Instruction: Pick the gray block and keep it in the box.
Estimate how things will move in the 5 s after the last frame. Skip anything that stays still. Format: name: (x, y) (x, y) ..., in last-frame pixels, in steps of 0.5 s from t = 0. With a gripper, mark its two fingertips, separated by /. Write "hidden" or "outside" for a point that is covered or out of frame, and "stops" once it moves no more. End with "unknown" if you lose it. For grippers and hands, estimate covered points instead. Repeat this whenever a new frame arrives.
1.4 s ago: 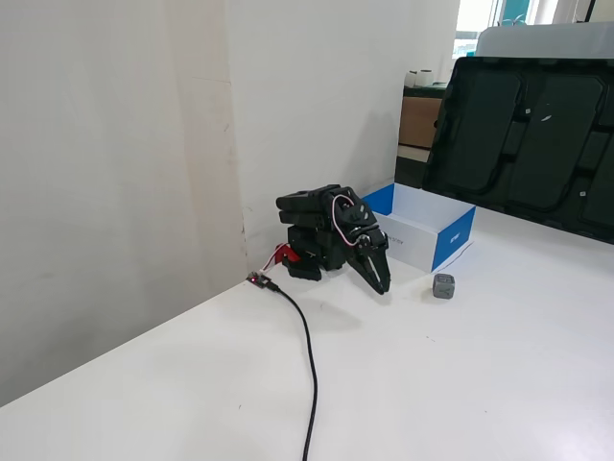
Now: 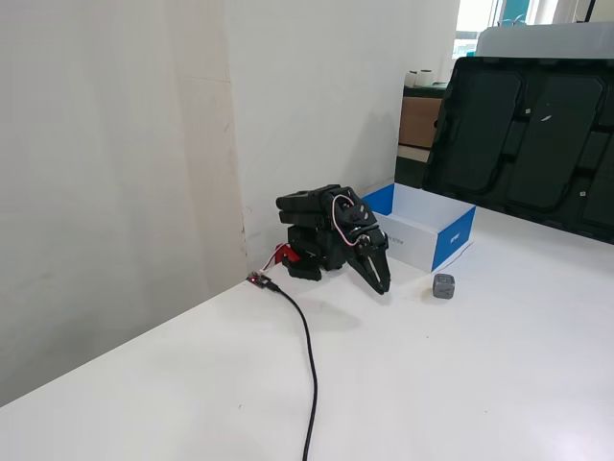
gray block: (443, 286) (443, 286) (443, 286) (443, 286) (443, 286) (443, 286) (443, 286) (444, 286) (444, 285) (441, 272) (434, 239)
gripper: (385, 296)/(385, 296) (386, 295)/(386, 295) (394, 291)/(394, 291) (407, 273)/(407, 273) (418, 263)/(418, 263) (431, 267)/(444, 266) (429, 274)/(456, 275) (428, 281)/(455, 283) (431, 288)/(451, 292) (433, 289)/(446, 291) (460, 235)/(474, 233)

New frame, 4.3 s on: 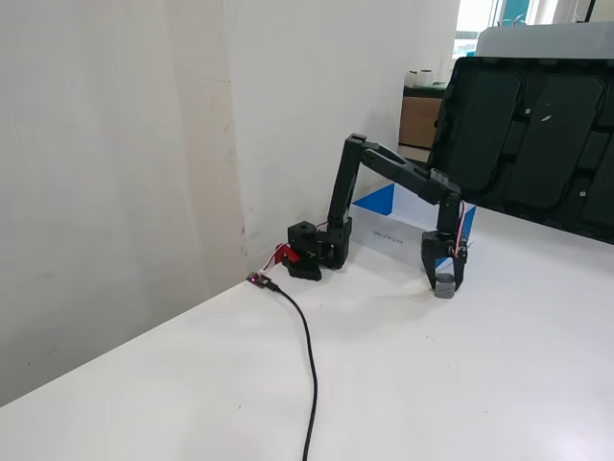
gray block: (444, 285) (437, 252) (429, 219) (422, 185) (446, 228) stops
gripper: (432, 289)/(446, 291) (449, 263)/(463, 263) (447, 202)/(458, 197) (414, 195)/(422, 190) (413, 198)/(425, 190) (428, 219)/(429, 219) (410, 265)/(410, 265) (397, 287)/(397, 287) (393, 291)/(393, 291) (389, 294)/(389, 294) (386, 292)/(386, 292)

